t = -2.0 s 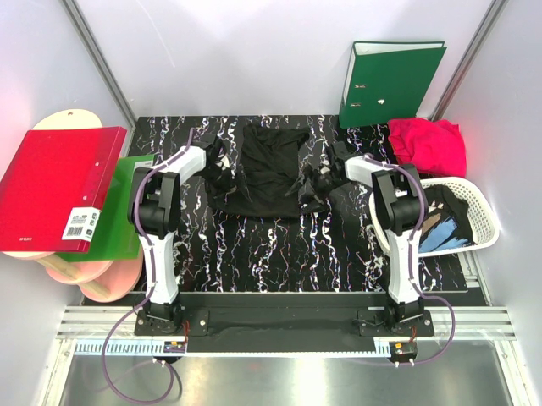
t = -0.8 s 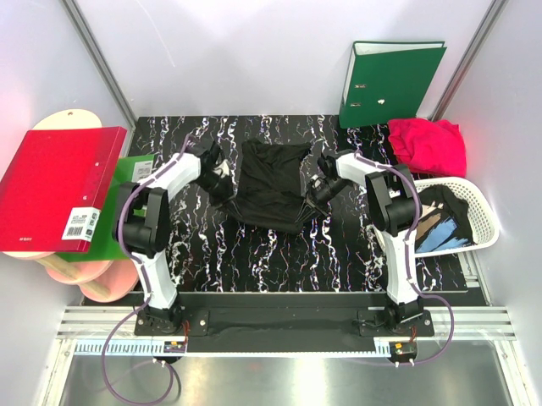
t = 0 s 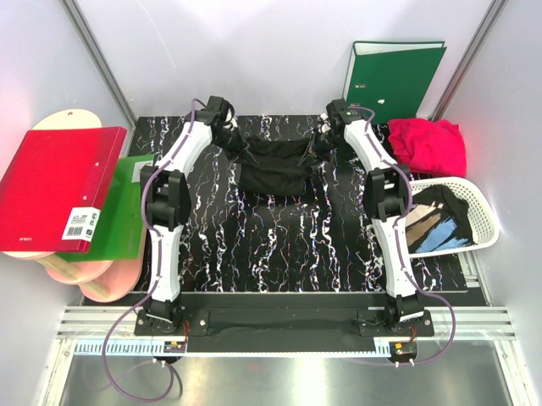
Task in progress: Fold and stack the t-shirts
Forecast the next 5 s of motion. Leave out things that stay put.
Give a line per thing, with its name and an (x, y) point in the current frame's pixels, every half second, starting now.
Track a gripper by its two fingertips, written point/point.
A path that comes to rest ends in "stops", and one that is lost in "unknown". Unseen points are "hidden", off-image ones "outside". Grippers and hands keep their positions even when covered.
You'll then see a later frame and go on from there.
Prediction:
black t-shirt: (274, 167) (275, 158) (276, 152) (276, 151) (276, 151) (276, 151) (276, 151) (280, 146) (283, 143) stops
robot's left gripper: (257, 164)/(257, 164) (256, 149)/(256, 149) (258, 145)/(262, 130) (252, 143)/(257, 121) (251, 125)/(251, 123) (248, 173)/(248, 173) (246, 179)/(246, 179) (237, 188)/(250, 174) (250, 182)/(265, 165) (277, 171)/(277, 171) (269, 188)/(269, 188)
robot's right gripper: (299, 167)/(299, 167) (297, 158)/(297, 158) (295, 139)/(295, 139) (291, 129)/(309, 137) (301, 114)/(301, 114) (285, 169)/(285, 169) (282, 144)/(282, 144) (284, 138)/(289, 141) (305, 98)/(324, 106) (321, 117)/(339, 127) (323, 128)/(341, 137)

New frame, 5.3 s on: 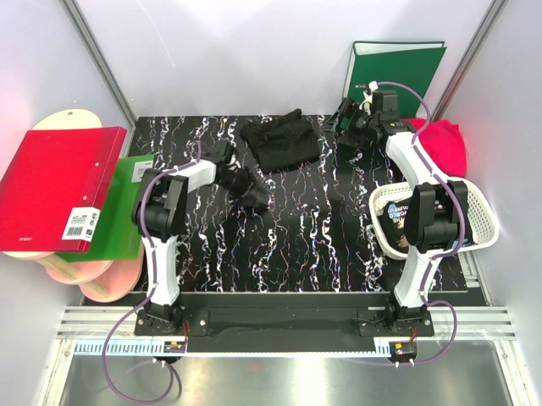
black t-shirt: (283, 143) (283, 143) (285, 142) (278, 170) (271, 185) (271, 185) (271, 185) (271, 185) (269, 179) (267, 168) (267, 169)
robot's left gripper: (257, 206)/(268, 195) (258, 176)/(274, 160) (273, 163)/(273, 163) (257, 196)/(257, 196) (232, 210)/(252, 194) (236, 179)/(250, 169) (243, 183)/(247, 180) (246, 178)/(246, 178) (241, 165)/(241, 165) (235, 156)/(235, 156) (228, 169)/(243, 151)
robot's right gripper: (321, 129)/(338, 139) (320, 129)/(337, 139) (322, 129)/(338, 139) (320, 132)/(336, 142) (315, 144)/(331, 156) (295, 157)/(307, 167) (290, 169)/(298, 176) (291, 171)/(291, 171) (289, 160)/(289, 160) (282, 139)/(282, 139) (274, 143)/(287, 153)

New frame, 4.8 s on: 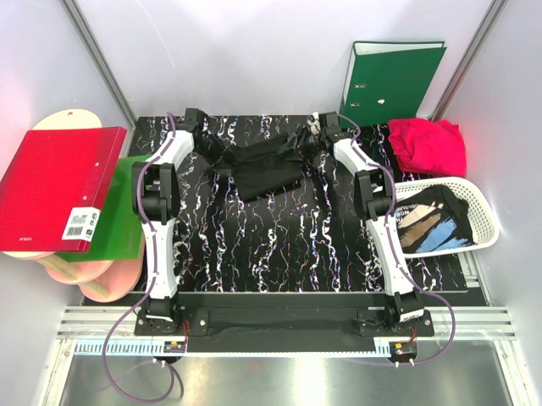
black t-shirt: (267, 169) (267, 169) (267, 169) (267, 169) (269, 165) (273, 160) stops
robot's left gripper: (232, 168)/(239, 159) (225, 158)/(239, 142) (237, 159)/(237, 159) (251, 153)/(251, 153) (247, 152)/(247, 152) (244, 154)/(245, 152) (237, 162)/(251, 144) (271, 167)/(286, 151) (263, 180)/(279, 165) (253, 185)/(268, 172) (244, 178)/(257, 163)
robot's right gripper: (278, 153)/(285, 160) (276, 125)/(290, 133) (275, 147)/(275, 147) (269, 156)/(269, 156) (274, 150)/(274, 150) (269, 133)/(283, 143) (311, 101)/(329, 110) (372, 117)/(389, 133) (366, 136)/(394, 130) (391, 169)/(406, 154) (411, 168)/(422, 153)

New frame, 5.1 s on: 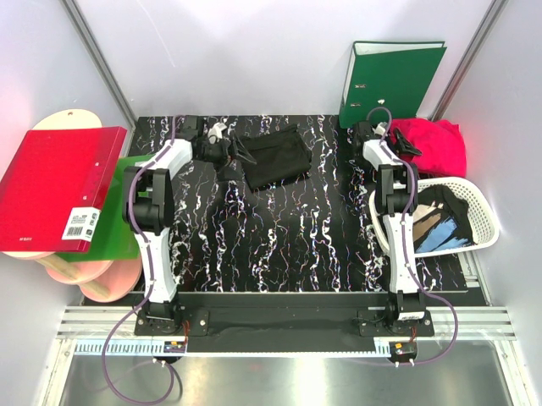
red t-shirt: (429, 146) (428, 145) (375, 145) (370, 146) stops
robot's left gripper: (243, 178)/(256, 163) (247, 184)/(260, 170) (250, 192)/(264, 178) (250, 198)/(265, 184) (250, 204)/(266, 190) (249, 208)/(265, 194) (248, 205)/(265, 192) stops
robot's right gripper: (412, 167)/(422, 154) (414, 161)/(414, 161) (359, 167)/(359, 167) (348, 179)/(364, 163) (358, 153)/(383, 143) (384, 130)/(412, 132) (426, 120)/(440, 136) (400, 123)/(408, 140) (381, 134)/(389, 149) (385, 140)/(385, 140) (390, 135)/(390, 135)

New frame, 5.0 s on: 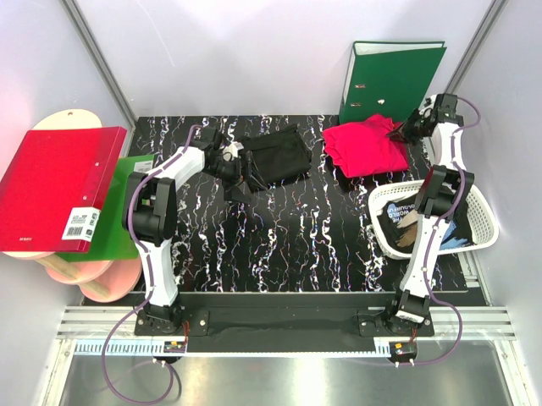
robot's left gripper: (250, 202)/(267, 189) (250, 202)/(267, 189) (250, 202)/(267, 189) (251, 203)/(268, 189) (251, 204)/(268, 190) (251, 204)/(267, 191) (238, 189)/(256, 176) (234, 177)/(252, 161) (239, 183)/(258, 169) (232, 182)/(251, 167) (231, 179)/(249, 164)
robot's right gripper: (389, 136)/(389, 136) (399, 116)/(399, 116) (388, 133)/(398, 145) (396, 101)/(407, 110) (364, 130)/(364, 130) (360, 135)/(360, 135) (336, 91)/(348, 105) (298, 154)/(319, 163) (300, 160)/(321, 168) (292, 155)/(310, 165) (293, 161)/(294, 161)

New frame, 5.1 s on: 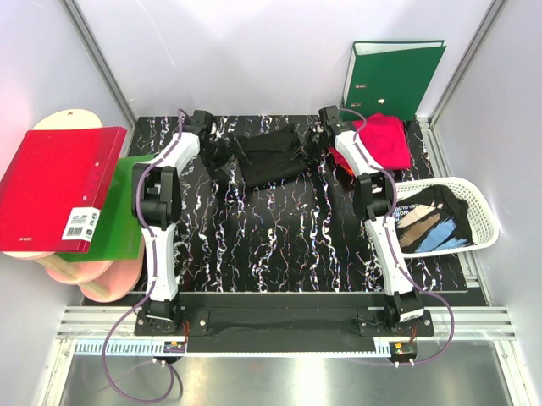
black t-shirt: (272, 157) (282, 154) (300, 149) (337, 127) (363, 136) (370, 138) (372, 139) (373, 139) (372, 141) stops
robot's left gripper: (231, 178)/(249, 163) (229, 174)/(248, 158) (228, 183)/(247, 169) (228, 186)/(247, 171) (228, 189)/(247, 174) (228, 190)/(247, 176) (229, 190)/(248, 176) (228, 203)/(248, 189) stops
robot's right gripper: (293, 161)/(293, 161) (306, 148)/(306, 148) (323, 134)/(323, 134) (355, 112)/(355, 112) (396, 139)/(396, 139) (395, 146)/(395, 146) (396, 145)/(406, 147) (408, 105)/(435, 116) (346, 104)/(346, 104) (332, 129)/(332, 129) (331, 131)/(331, 131)

